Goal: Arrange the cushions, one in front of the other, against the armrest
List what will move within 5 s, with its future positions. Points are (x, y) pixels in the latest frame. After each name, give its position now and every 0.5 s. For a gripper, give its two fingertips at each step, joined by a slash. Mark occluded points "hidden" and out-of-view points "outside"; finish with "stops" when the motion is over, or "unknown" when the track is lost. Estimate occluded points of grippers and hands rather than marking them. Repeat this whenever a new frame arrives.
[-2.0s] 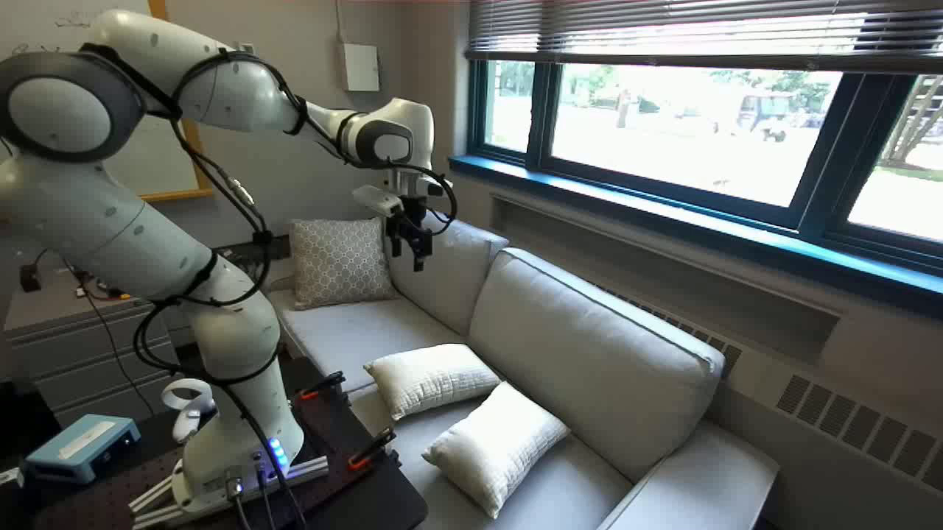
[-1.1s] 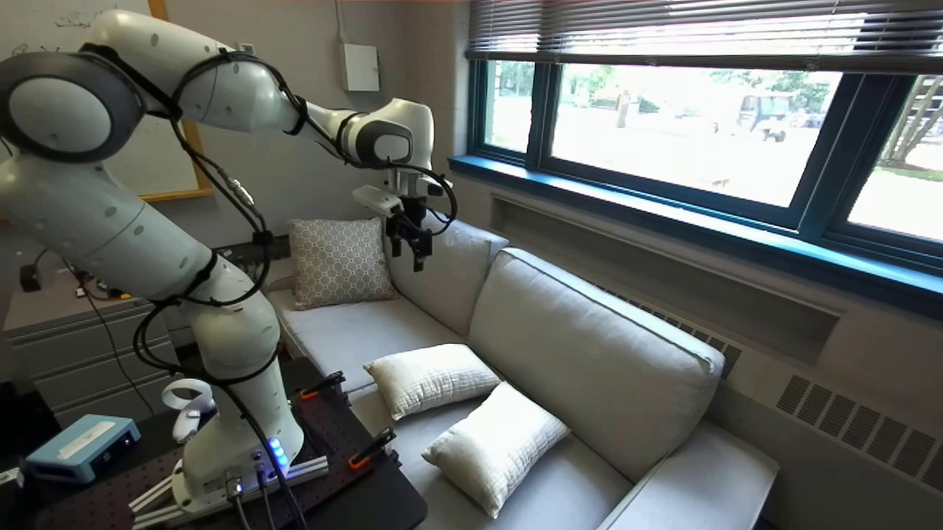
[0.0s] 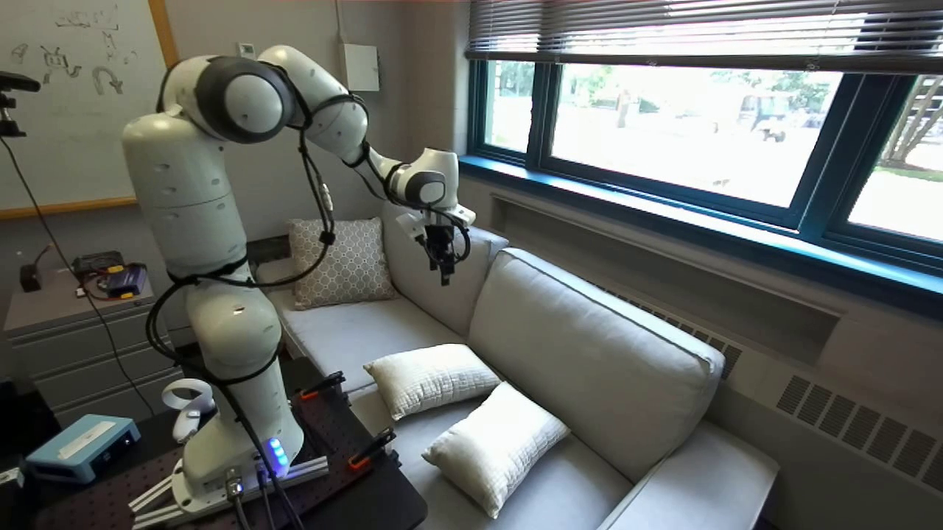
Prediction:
white square cushion: (495, 448) (495, 448) (495, 448) (495, 448) (495, 448) (495, 448) (495, 448) (498, 448) (512, 449) (519, 451) (530, 459)
gripper: (446, 285)/(436, 271) (454, 320)/(449, 305) (456, 323)/(451, 309) (476, 351)/(472, 338) (480, 387)/(475, 379) (479, 407)/(471, 404) (479, 408)/(471, 405) (472, 416)/(463, 413) (503, 421)/(492, 426) (518, 427)/(514, 429) (524, 442)/(524, 442)

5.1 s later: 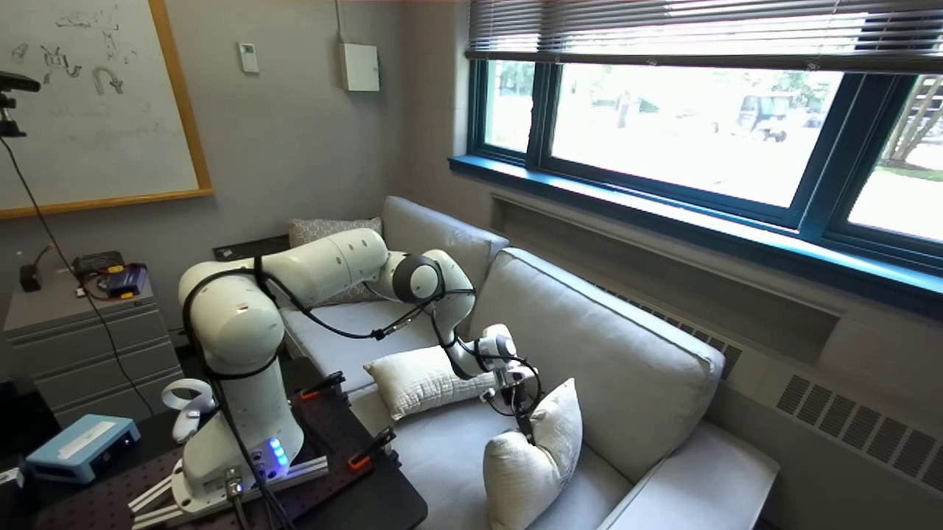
white square cushion: (533, 461) (558, 475) (569, 485) (571, 486) (576, 490) stops
gripper: (533, 445)/(532, 445) (568, 467)/(568, 466) (579, 482)/(579, 480) (577, 485)/(581, 475) (584, 491)/(590, 475) (599, 496)/(605, 477) (620, 487)/(628, 465) (589, 429)/(595, 404) (524, 372)/(529, 348) (459, 325)/(464, 303) (442, 325)/(445, 304)

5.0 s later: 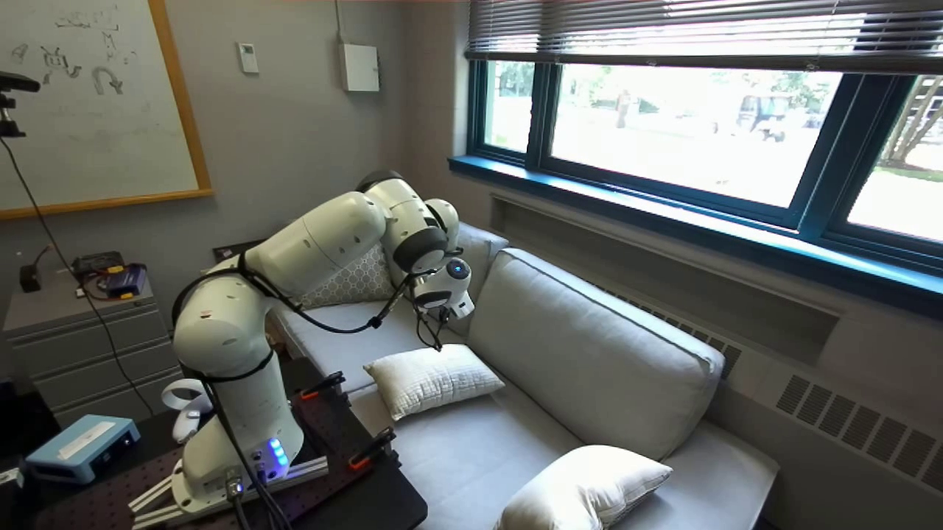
white quilted cushion: (430, 378) (430, 378) (430, 378) (430, 379) (430, 378) (429, 368) (426, 361) (435, 357) (446, 355) (456, 357) (467, 360)
gripper: (442, 325)/(445, 304) (461, 360)/(461, 337) (458, 384)/(456, 362) (457, 394)/(459, 372) (456, 401)/(460, 379) (451, 369)/(455, 353) (448, 353)/(449, 348) (455, 346)/(455, 344) (461, 330)/(461, 329) (460, 331)/(460, 329) (473, 323)/(472, 321)

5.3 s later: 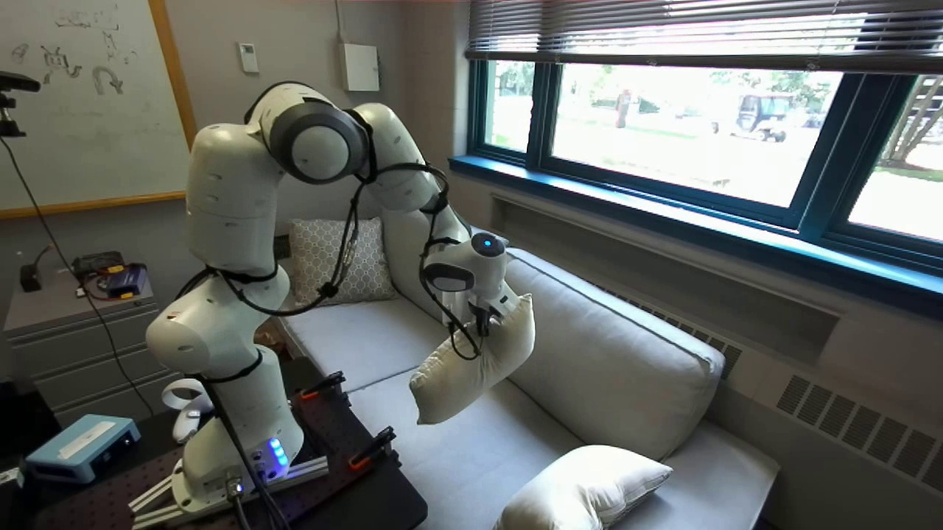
white quilted cushion: (473, 362) (479, 395) (486, 426) (504, 440) (516, 448) (522, 453) (528, 461) (531, 467) (531, 469) (524, 467) (498, 428)
gripper: (481, 333)/(481, 331) (491, 375)/(491, 373) (498, 396)/(497, 394) (519, 414)/(518, 412) (540, 419)/(539, 417) (547, 429)/(546, 427) (558, 446)/(557, 444) (575, 476)/(571, 461) (585, 497)/(578, 463) (590, 498)/(584, 463) (589, 471)/(585, 436)

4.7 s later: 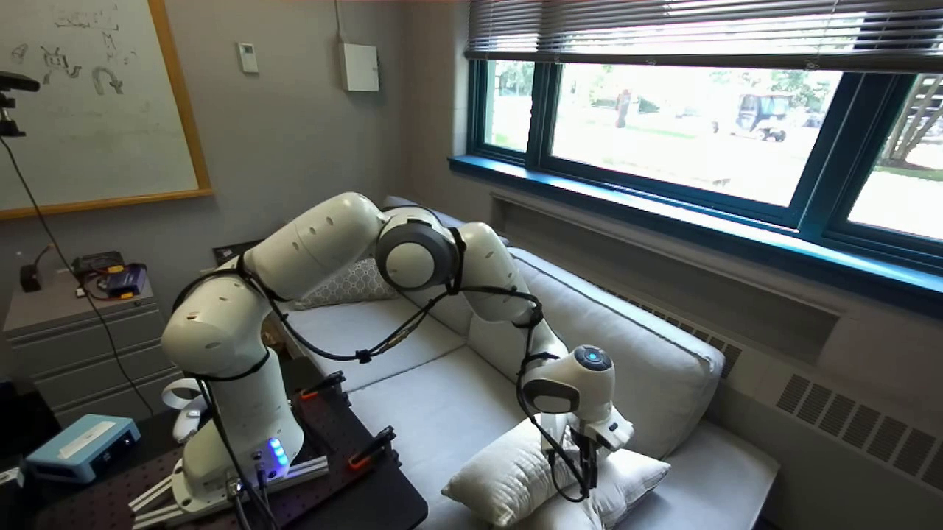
white quilted cushion: (522, 465) (486, 410) (485, 412) (488, 418) (489, 423) stops
gripper: (589, 491)/(584, 455) (587, 459)/(584, 424) (560, 402)/(556, 372) (498, 344)/(494, 320) (468, 346)/(463, 326) (470, 360)/(463, 346) (460, 367)/(456, 362) (457, 370)/(455, 366) (457, 382)/(453, 378) (468, 393)/(463, 391) (473, 406)/(470, 406)

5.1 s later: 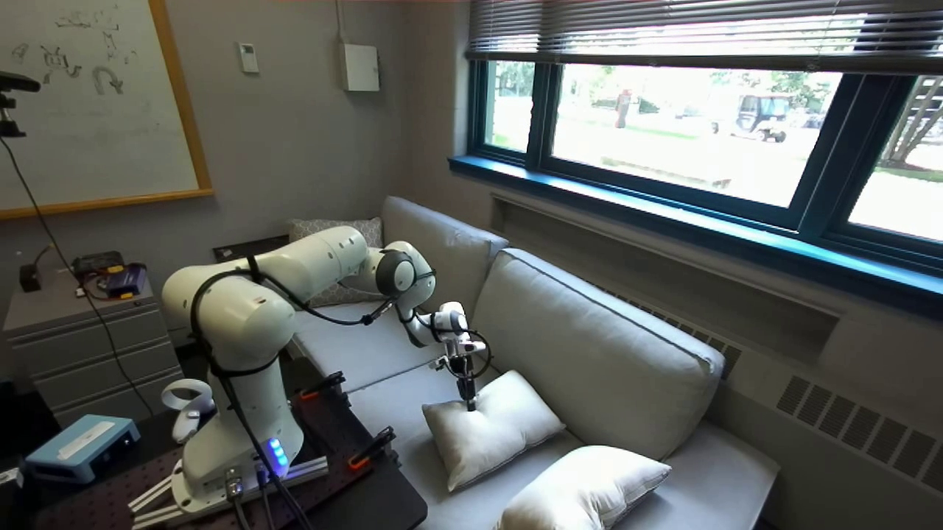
white quilted cushion: (491, 427) (500, 427) (512, 431) (526, 439) (540, 446) (547, 448) (547, 448) (548, 449) (551, 455) (555, 460) (557, 464)
gripper: (474, 408)/(471, 407) (489, 412)/(488, 412) (514, 433)/(514, 433) (540, 450)/(540, 449) (559, 471)/(560, 470) (577, 471)/(578, 470) (570, 472)/(571, 471) (570, 471)/(571, 470) (573, 509)/(575, 508) (577, 516)/(579, 515) (580, 525)/(582, 524)

